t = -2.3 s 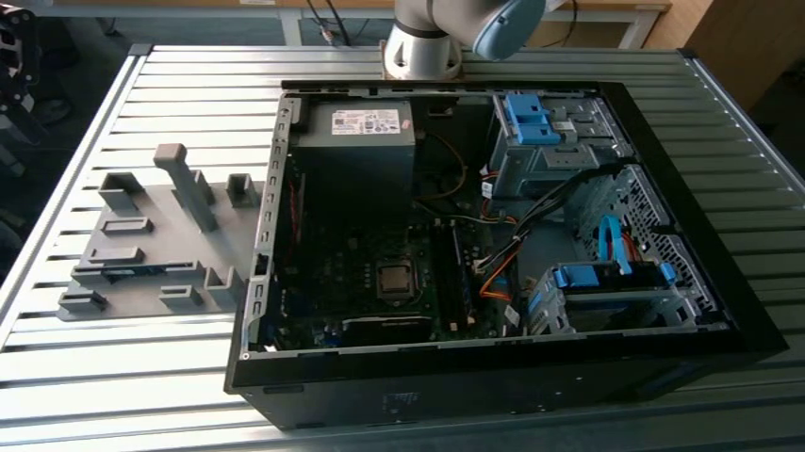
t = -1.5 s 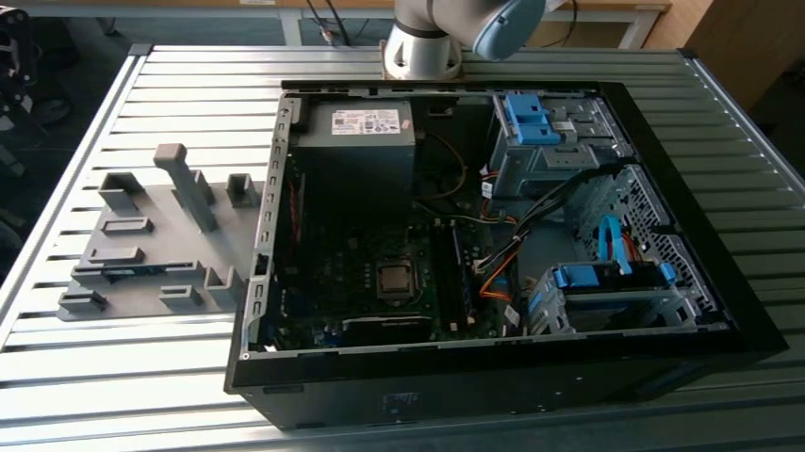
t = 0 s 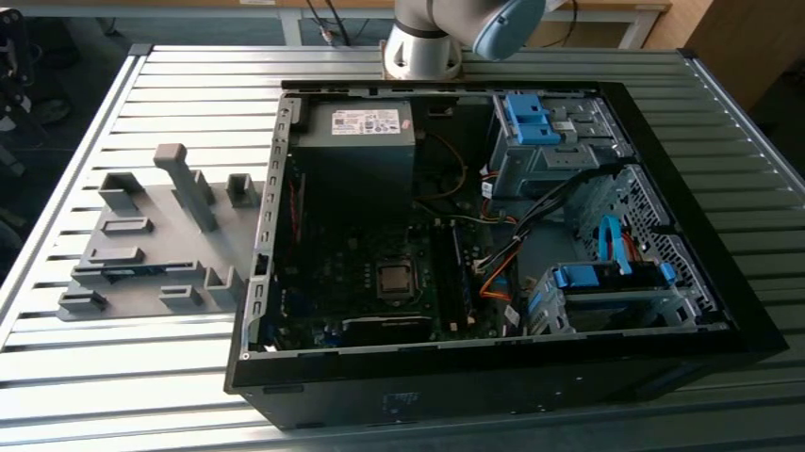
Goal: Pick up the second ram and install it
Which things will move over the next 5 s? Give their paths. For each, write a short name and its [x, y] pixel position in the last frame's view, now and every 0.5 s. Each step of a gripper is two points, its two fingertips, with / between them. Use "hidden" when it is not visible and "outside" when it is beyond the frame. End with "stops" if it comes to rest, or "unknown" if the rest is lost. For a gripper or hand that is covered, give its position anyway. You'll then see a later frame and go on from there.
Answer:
gripper: [40, 149]/[39, 149] [40, 151]/[40, 151] [41, 151]/[40, 152] [46, 144]/[35, 160] [47, 144]/[36, 160] [48, 146]/[37, 162] [50, 149]/[40, 165] [52, 151]/[42, 167] [54, 153]/[43, 169] [56, 151]/[43, 173] [59, 151]/[43, 177]

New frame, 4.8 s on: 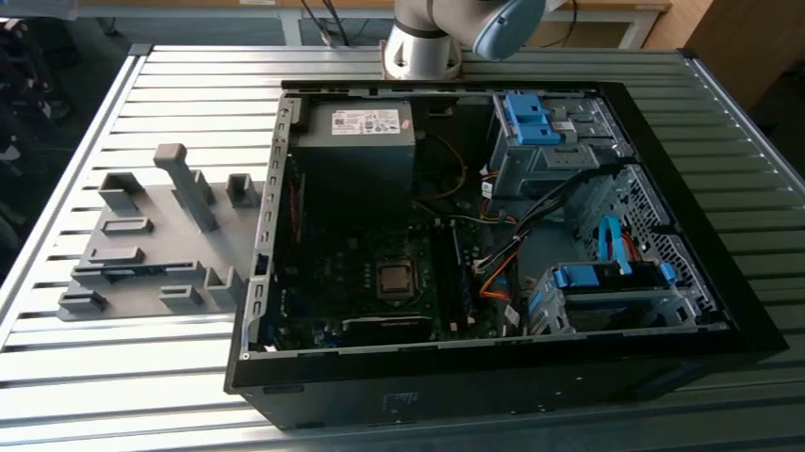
gripper: [58, 150]/[42, 176] [60, 152]/[44, 178] [62, 154]/[46, 180] [64, 156]/[48, 182] [65, 158]/[50, 184] [67, 159]/[52, 185] [68, 161]/[53, 187] [70, 163]/[55, 189] [72, 165]/[57, 191] [75, 169]/[60, 194] [77, 173]/[62, 199]

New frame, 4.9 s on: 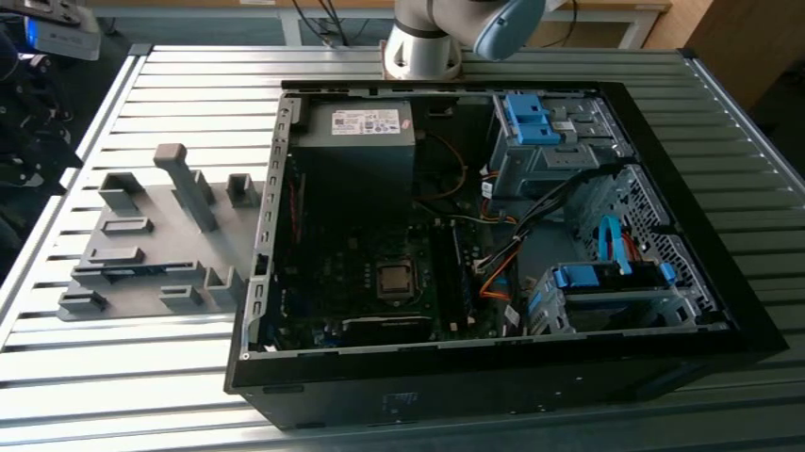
gripper: [77, 172]/[62, 198] [78, 176]/[63, 202] [79, 178]/[65, 204] [80, 180]/[66, 206] [82, 182]/[68, 207] [83, 184]/[69, 209] [84, 185]/[71, 211] [86, 187]/[72, 212] stops

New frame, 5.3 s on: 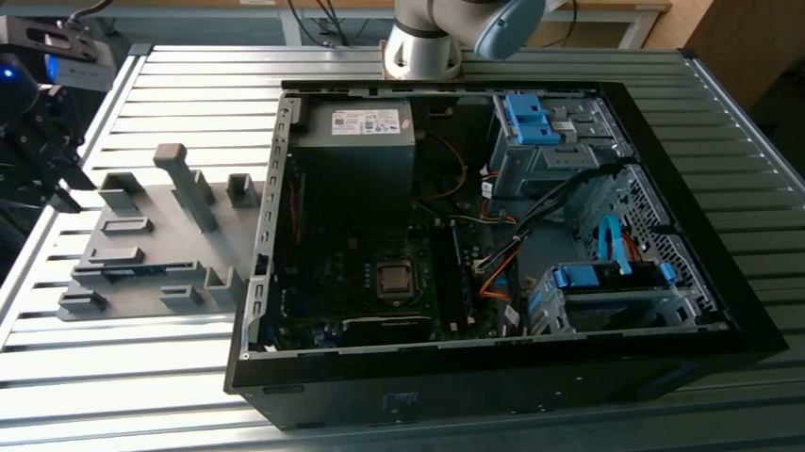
gripper: [89, 193]/[76, 217] [91, 201]/[81, 220] [94, 205]/[84, 224] [97, 207]/[87, 226] [97, 207]/[87, 226] [97, 207]/[88, 226] [100, 208]/[90, 226] [101, 209]/[93, 228] [104, 211]/[95, 230] stops

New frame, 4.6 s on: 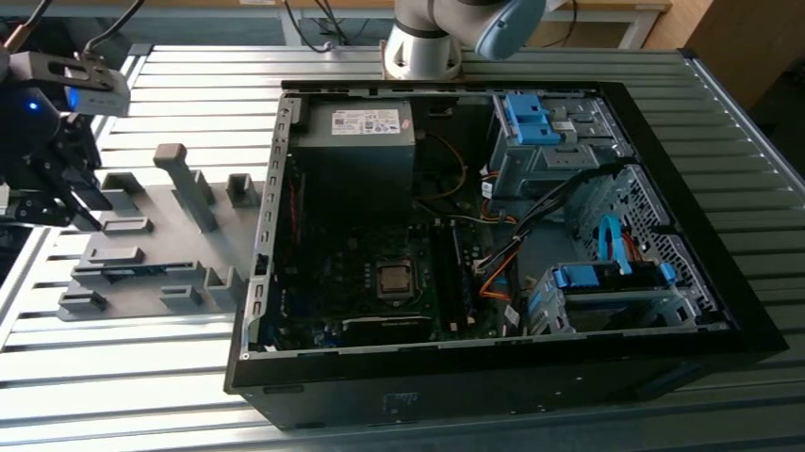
gripper: [106, 214]/[98, 233] [108, 216]/[99, 234] [109, 217]/[101, 236] [110, 218]/[101, 236] [110, 218]/[102, 237] [111, 219]/[102, 238] [112, 221]/[103, 240] [113, 225]/[105, 243] [114, 230]/[107, 248] stops

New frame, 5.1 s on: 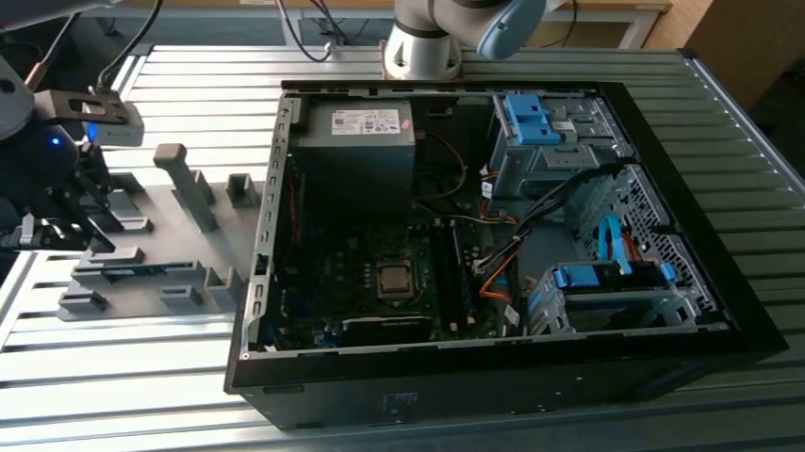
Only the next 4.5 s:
gripper: [118, 235]/[111, 254] [119, 238]/[113, 256] [121, 241]/[115, 260] [123, 244]/[116, 263] [124, 247]/[117, 266] [125, 251]/[118, 270] [126, 252]/[120, 271] stops

